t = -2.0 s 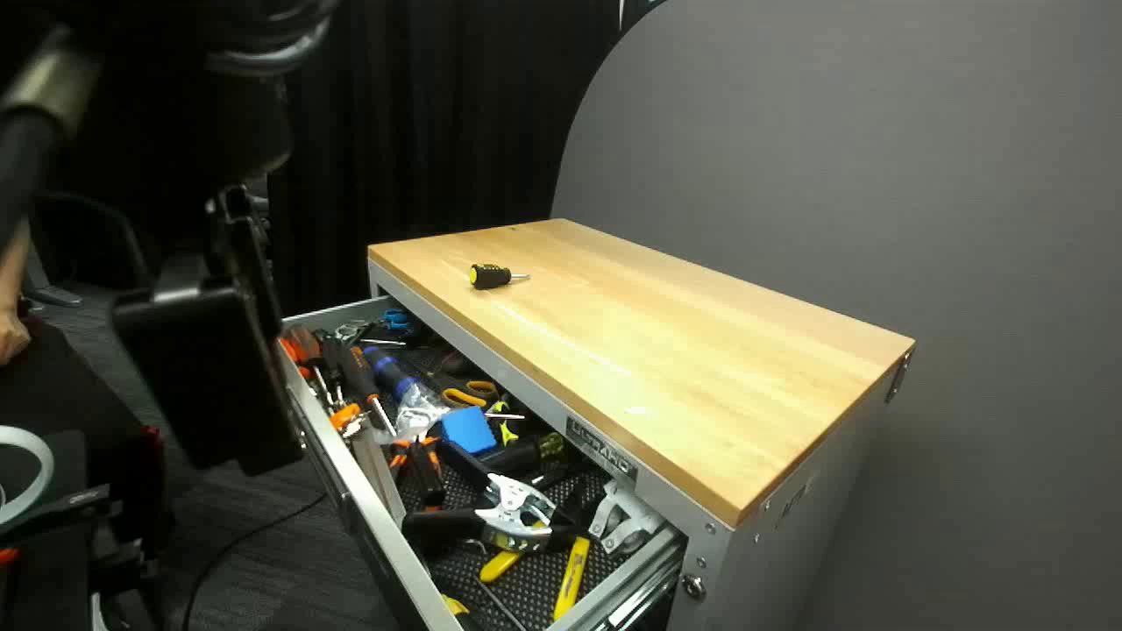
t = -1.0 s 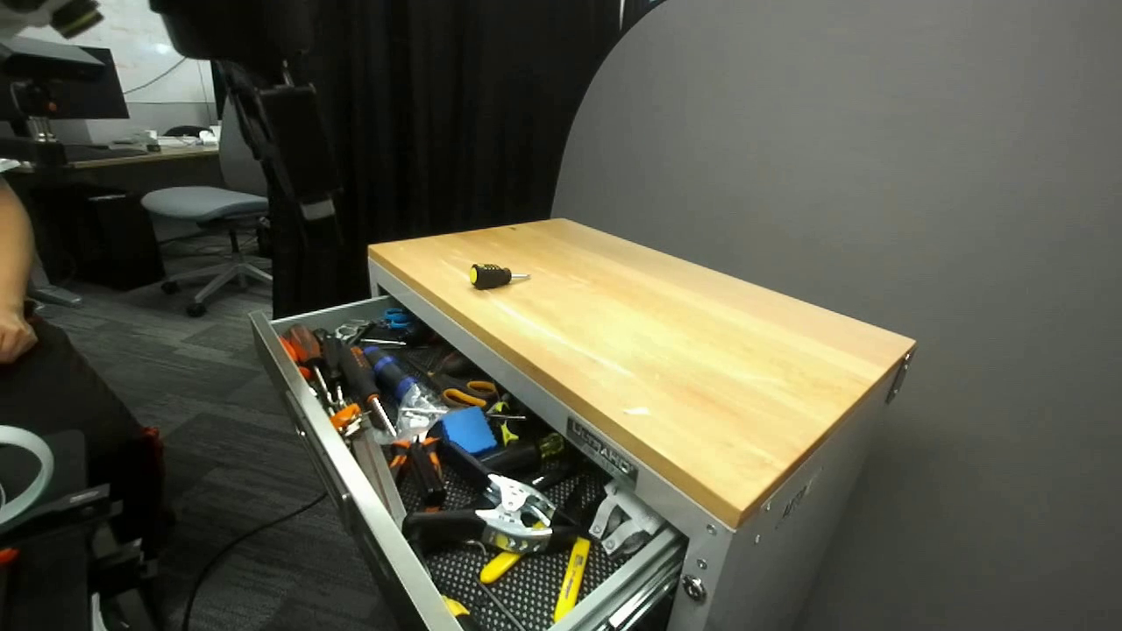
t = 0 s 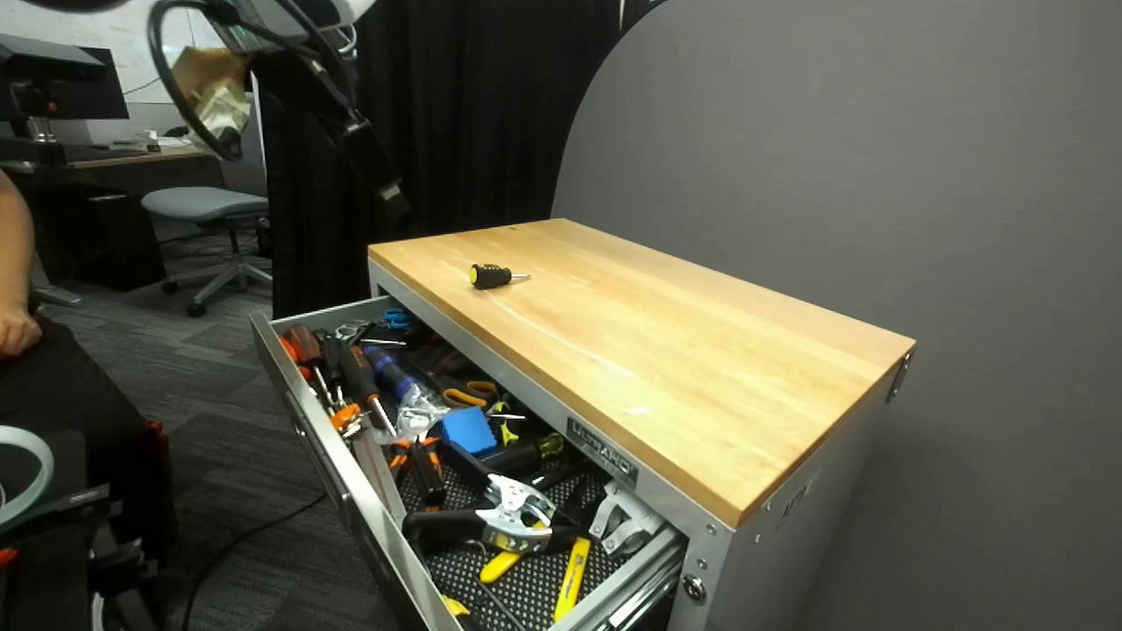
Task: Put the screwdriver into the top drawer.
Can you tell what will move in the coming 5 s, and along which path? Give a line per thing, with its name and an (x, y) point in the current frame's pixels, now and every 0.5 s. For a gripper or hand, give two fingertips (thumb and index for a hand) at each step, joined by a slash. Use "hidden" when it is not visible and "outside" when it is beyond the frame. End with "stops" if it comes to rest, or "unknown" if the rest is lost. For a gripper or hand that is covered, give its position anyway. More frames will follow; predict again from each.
stubby black and yellow screwdriver: (496, 277) (496, 277) (496, 277) (499, 278) (501, 279) (509, 297) (444, 325) (400, 329) (370, 335) hidden hidden
gripper: (401, 211)/(371, 180) (435, 243)/(411, 207) (469, 236)/(442, 205) (500, 291)/(472, 261) (504, 287)/(491, 273) (515, 299)/(503, 288) (437, 337)/(426, 323) (400, 339)/(389, 323) (369, 347)/(356, 330) (385, 382)/(356, 340) (404, 526)/(366, 469)

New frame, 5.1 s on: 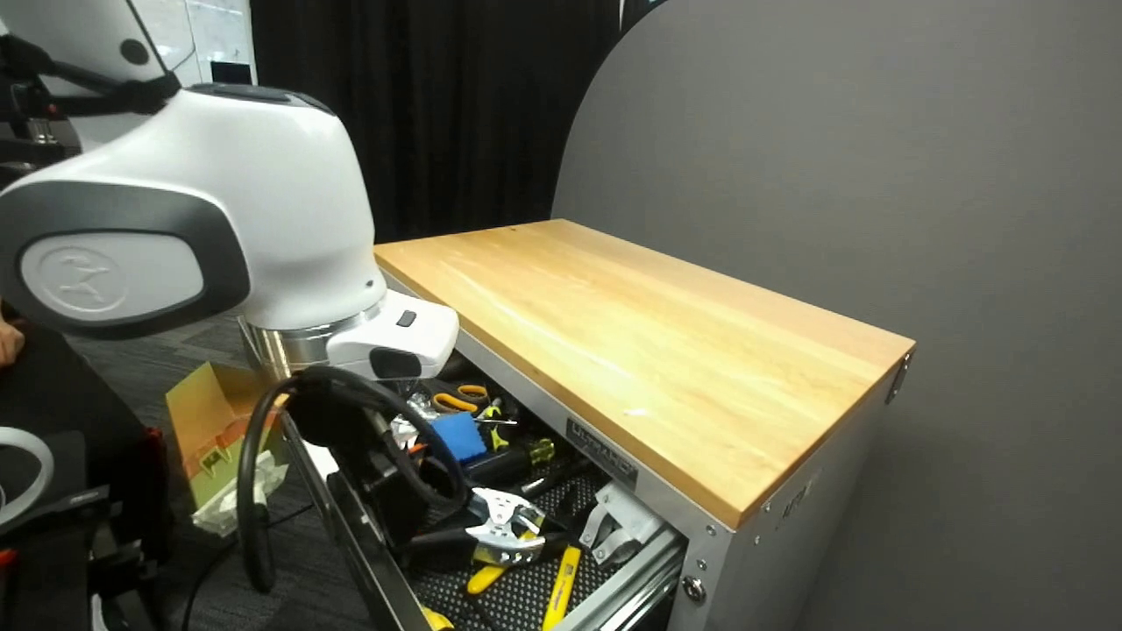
stubby black and yellow screwdriver: hidden hidden (328, 412) (328, 412) (328, 412) (328, 412) hidden (395, 390) (422, 381) (440, 374) (450, 369)
wide metal tool drawer: (466, 464) (440, 476) (435, 478) (435, 478) (435, 478) (436, 478) (459, 468) (493, 453) (515, 442) (530, 435) (540, 431)
gripper: (402, 546)/(359, 488) (385, 548)/(336, 493) (332, 500)/(293, 445) (277, 509)/(259, 442) (264, 579)/(257, 498) (262, 627)/(260, 563) (316, 580)/(316, 568) (367, 515)/(367, 509) (399, 498)/(398, 492) (424, 484)/(423, 478) (440, 474)/(439, 469)

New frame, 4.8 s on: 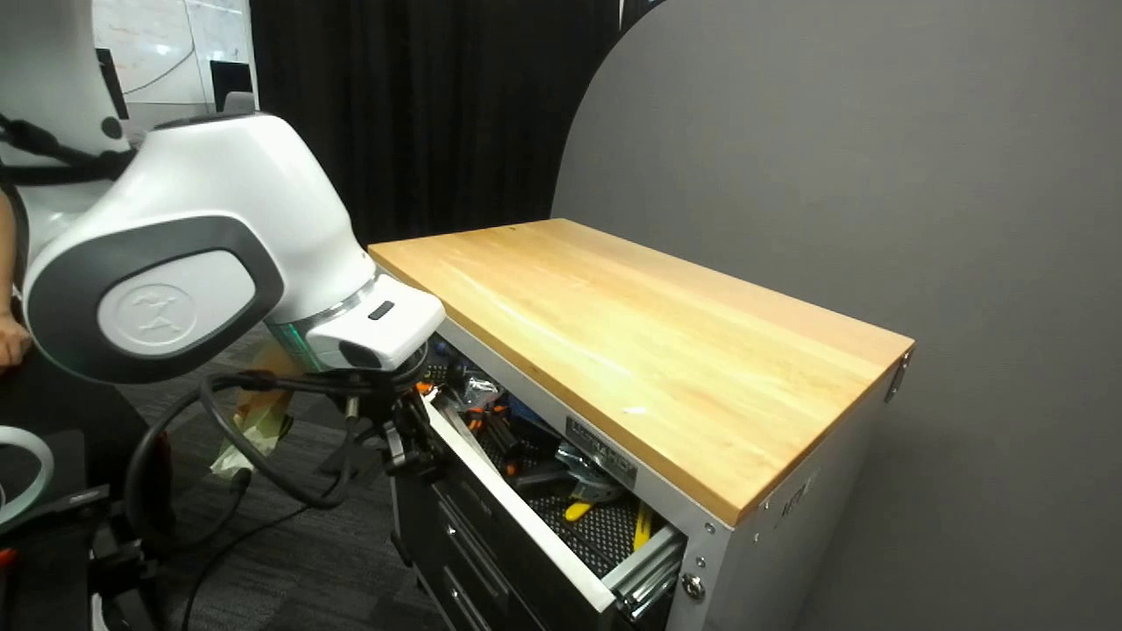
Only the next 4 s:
wide metal tool drawer: (538, 431) (542, 430) (550, 427) (560, 422) (579, 414) stops
human hand: (30, 342)/(11, 368) (30, 342)/(11, 368) (29, 342)/(11, 368) (28, 342)/(11, 368) (28, 342)/(11, 368) (27, 342)/(11, 368) (20, 338)/(15, 360) (12, 333)/(23, 347) (5, 330)/(28, 338)
gripper: (435, 477)/(435, 471) (442, 472)/(442, 466) (451, 467)/(451, 461) (472, 452)/(470, 447) (474, 382)/(471, 378) (463, 342)/(460, 338) (463, 310)/(447, 298) (410, 253)/(363, 236) (381, 224)/(329, 209)

